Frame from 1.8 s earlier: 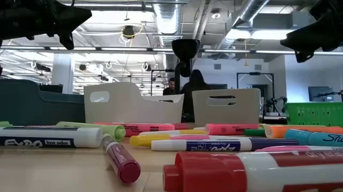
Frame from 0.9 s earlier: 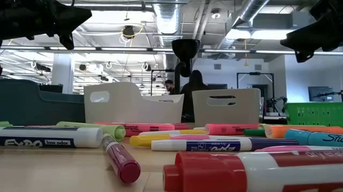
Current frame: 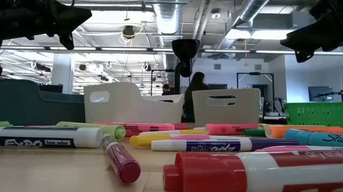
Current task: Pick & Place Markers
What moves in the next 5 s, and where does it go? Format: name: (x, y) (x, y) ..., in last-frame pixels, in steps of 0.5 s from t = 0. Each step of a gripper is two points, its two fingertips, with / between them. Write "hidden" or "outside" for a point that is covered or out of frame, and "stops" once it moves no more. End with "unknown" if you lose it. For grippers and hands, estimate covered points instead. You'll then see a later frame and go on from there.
robot's left gripper: (91, 13)/(91, 13) (91, 13)/(91, 12) (90, 9)/(90, 8) (90, 9)/(90, 8) (90, 8)/(90, 7) (92, 11)/(91, 11) (98, 26)/(98, 26) (101, 4)/(100, 2) (112, 10)/(109, 2) (114, 29)/(110, 21) (118, 9)/outside
robot's right gripper: (286, 38)/(281, 43) (286, 38)/(281, 43) (285, 38)/(280, 43) (286, 38)/(281, 43) (286, 38)/(280, 43) (285, 38)/(280, 43) (286, 38)/(281, 43) (286, 38)/(281, 43) (285, 37)/(280, 42) (277, 36)/(275, 42) (275, 24)/(272, 32)

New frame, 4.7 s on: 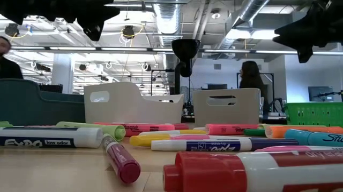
light green highlighter: (91, 130) (91, 130) (91, 130) (91, 130) (91, 130) (88, 130) (86, 130) (83, 129) (87, 114) (100, 57) (84, 69)
white plastic bin: (133, 107) (133, 107) (133, 107) (133, 107) (136, 107) (143, 107) stops
robot's left gripper: (119, 11)/(114, 1) (119, 18)/(112, 10) (124, 15)/(116, 6) (82, 77)/(67, 71) (82, 105)/(69, 102) (85, 126)/(75, 126) (78, 125)/(76, 125) (74, 136)/(62, 136) (75, 131)/(69, 131) (100, 56)/(98, 52) (82, 74)/(82, 72)
robot's right gripper: (273, 34)/(272, 40) outside/(272, 5) (218, 5)/(216, 13) (191, 14)/(191, 20) (188, 11)/(188, 17) stops

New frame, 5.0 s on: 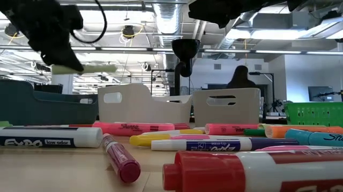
pink Sharpie highlighter: (133, 129) (133, 129) (133, 129) (132, 129) (132, 129) (132, 129) (132, 129) (132, 129) (129, 128) (123, 126) (109, 105)
robot's left gripper: (82, 74)/(82, 72) (54, 102)/(56, 101) (35, 123)/(38, 123) (38, 122)/(42, 122) (58, 105)/(62, 104) (80, 88)/(82, 85) (109, 58)/(107, 50) (110, 68)/(105, 59) (106, 92)/(100, 85) (106, 93)/(98, 84) (107, 90)/(99, 81)
robot's right gripper: (189, 9)/(188, 15) (179, 29)/(179, 35) (156, 45)/(157, 50) (161, 50)/(160, 58) (157, 88)/(158, 93) (155, 122)/(157, 123) (160, 128)/(161, 128) (161, 132)/(162, 131) (155, 144)/(157, 142) (145, 132)/(146, 131) (118, 96)/(121, 98)

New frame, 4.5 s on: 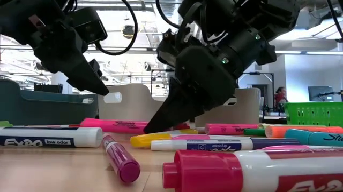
pink Sharpie highlighter: (123, 126) (109, 105) (96, 83) (92, 75) (89, 66) (80, 76) (71, 98) hidden hidden hidden hidden
robot's left gripper: (106, 93)/(98, 84) (107, 90)/(99, 81) (107, 89)/(100, 82) (107, 86)/(104, 83) (110, 45)/(108, 41) (85, 84)/(86, 82) (73, 103)/(75, 102) (66, 113)/(68, 112) (74, 96)/(76, 91) (91, 65)/(91, 58) (99, 26)/(94, 17)
robot's right gripper: (145, 132)/(146, 131) (118, 96)/(121, 98) (114, 89)/(117, 90) (119, 85)/(124, 85) (160, 39)/(163, 42) (163, 39)/(166, 42) stops

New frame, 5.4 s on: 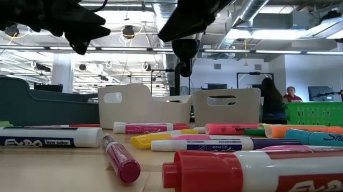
pink and white dry erase marker: (151, 128) (151, 128) (151, 128) (151, 128) (151, 128) (151, 128) (151, 128) (151, 128) (145, 122) (140, 94) (146, 78)
beige plastic bin: (227, 109) (227, 109) (227, 109) (227, 109) (229, 107) (235, 108) (238, 109) stops
robot's left gripper: (110, 31)/(105, 23) (114, 38)/(107, 29) (114, 41)/(108, 32) (115, 39)/(109, 29) (115, 39)/(109, 29) (115, 39)/(109, 29) (115, 37)/(109, 28) stops
robot's right gripper: (159, 36)/(162, 39) (153, 31)/(159, 37) (162, 66)/(166, 73) (159, 106)/(161, 106) (160, 118)/(162, 115) (163, 121)/(163, 119) (173, 112)/(171, 111) (171, 113)/(170, 112) (173, 135)/(172, 132) (162, 85)/(160, 86) (164, 80)/(163, 78)

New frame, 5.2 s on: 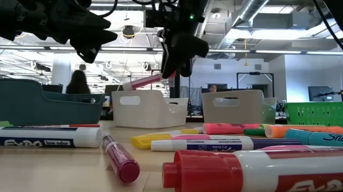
pink and white dry erase marker: (149, 81) (154, 90) (139, 95) (134, 93) hidden hidden hidden hidden hidden hidden hidden
white plastic bin: (150, 109) (150, 109) (139, 109) (129, 108) stops
robot's left gripper: (116, 36)/(110, 26) (116, 36)/(110, 26) (116, 35)/(110, 26) (116, 35)/(110, 25) (116, 35)/(110, 25) (118, 32)/(112, 23) (118, 26)/(113, 15) (118, 24)/(113, 13) (119, 22)/(113, 11) stops
robot's right gripper: (164, 76)/(162, 74) (167, 87)/(166, 86) (153, 93)/(151, 92) (146, 93)/(144, 91) (142, 111)/(139, 106) (146, 87)/(142, 82) (167, 56)/(165, 56) (209, 65)/(207, 65) (209, 26)/(206, 30) (203, 43)/(201, 48) (207, 81)/(203, 84)

